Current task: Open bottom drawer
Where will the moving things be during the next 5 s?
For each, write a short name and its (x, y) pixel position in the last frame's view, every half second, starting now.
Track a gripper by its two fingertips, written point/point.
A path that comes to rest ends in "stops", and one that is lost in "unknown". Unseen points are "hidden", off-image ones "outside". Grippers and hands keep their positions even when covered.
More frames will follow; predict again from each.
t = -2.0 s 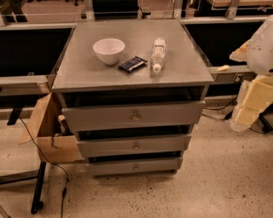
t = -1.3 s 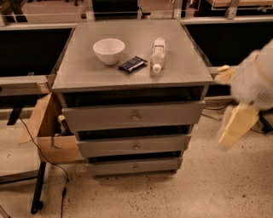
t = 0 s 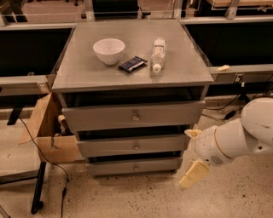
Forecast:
robot gripper with yellow fingers: (185, 132)/(180, 188) (175, 135)/(169, 185) (166, 141)/(158, 186) (159, 151)/(148, 189) (157, 153)/(145, 188) (156, 153)/(145, 186) (158, 154)/(146, 183) (158, 155)/(146, 182) (156, 155)/(144, 181) (153, 154)/(142, 179) (151, 153)/(140, 178)

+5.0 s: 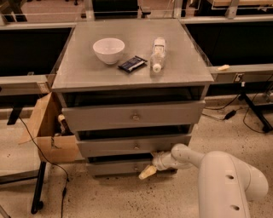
robot gripper with yellow fingers: (151, 153)/(140, 178) (151, 153)/(139, 177) (150, 153)/(139, 177) (149, 153)/(138, 175) (147, 154)/(137, 170) (145, 158)/(141, 167) (143, 160)/(140, 168) (143, 160)/(141, 168) (144, 161)/(142, 169) (147, 158)/(140, 175) (151, 155)/(141, 179)

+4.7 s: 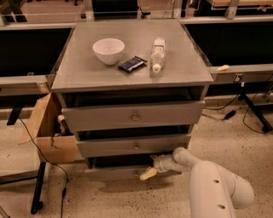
robot gripper with yellow fingers: (150, 156)/(141, 178) (151, 155)/(141, 179) (153, 155)/(144, 181) (156, 157)/(148, 184) (159, 158)/(152, 186) (159, 161)/(153, 182) (159, 164)/(155, 178) (158, 167)/(156, 176) (159, 168)/(156, 178) stops

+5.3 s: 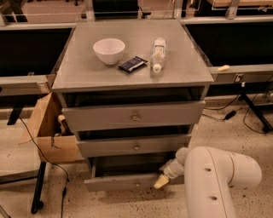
grey wooden drawer: (135, 172) (135, 172) (135, 172) (135, 174) (135, 175) (135, 175) (135, 176) (135, 176) (135, 176) (136, 178) (136, 180)
robot gripper with yellow fingers: (160, 169)/(155, 187) (165, 166)/(157, 194) (165, 166)/(157, 193) (163, 171)/(158, 186) (163, 174)/(159, 186) (163, 174)/(159, 187) (163, 175)/(159, 188) (163, 176)/(159, 195) (164, 173)/(158, 204) (164, 178)/(158, 200) (164, 182)/(159, 199)

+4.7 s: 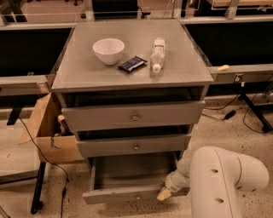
robot gripper with yellow fingers: (164, 179)/(158, 198) (163, 183)/(160, 199) (163, 185)/(160, 200) (163, 187)/(160, 201) (163, 188)/(160, 202) (164, 187)/(159, 213) (164, 187)/(159, 213) (163, 188)/(159, 207) (163, 189)/(160, 202) stops

